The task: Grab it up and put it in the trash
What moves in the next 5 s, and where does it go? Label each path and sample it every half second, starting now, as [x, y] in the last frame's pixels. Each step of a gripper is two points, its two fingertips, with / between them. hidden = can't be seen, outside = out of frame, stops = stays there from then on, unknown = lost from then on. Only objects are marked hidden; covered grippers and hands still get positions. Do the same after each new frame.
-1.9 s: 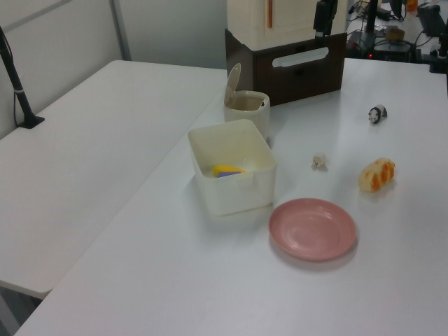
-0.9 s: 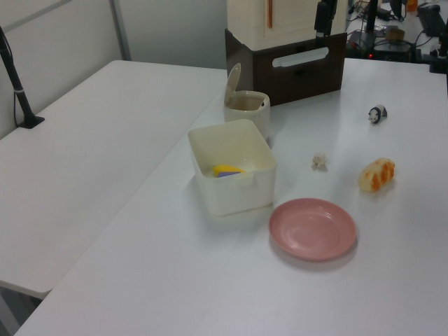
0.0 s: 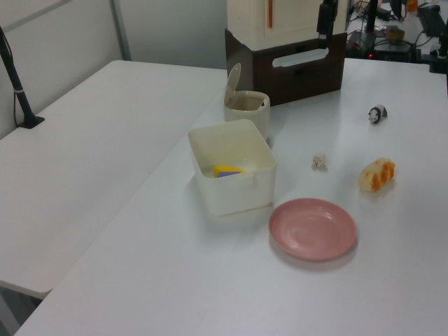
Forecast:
gripper: [327, 38]/[321, 49] [327, 38]/[321, 49] [326, 38]/[322, 49] [326, 39]/[322, 50] [321, 52]/[316, 63] [297, 87]/[290, 102] [300, 107]/[296, 125] [310, 118]/[308, 138] [318, 139]/[322, 161] [322, 149]/[326, 167] [323, 154]/[325, 162]

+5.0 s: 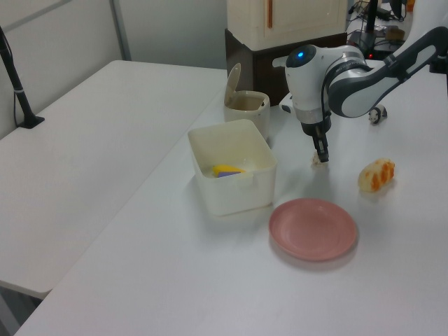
crumpled white paper ball: [319, 159] [306, 138] [284, 89] [265, 84] [254, 93] [251, 101] hidden hidden hidden hidden hidden
gripper: [323, 154]/[324, 161] [312, 138]/[312, 142] [290, 83]/[290, 85] [272, 80]/[271, 83] [260, 95]/[258, 97] [259, 98]/[257, 102] [264, 89]/[253, 102] [289, 45]/[279, 56] [317, 31]/[308, 40] [335, 26]/[328, 36] [334, 33]/[327, 43]

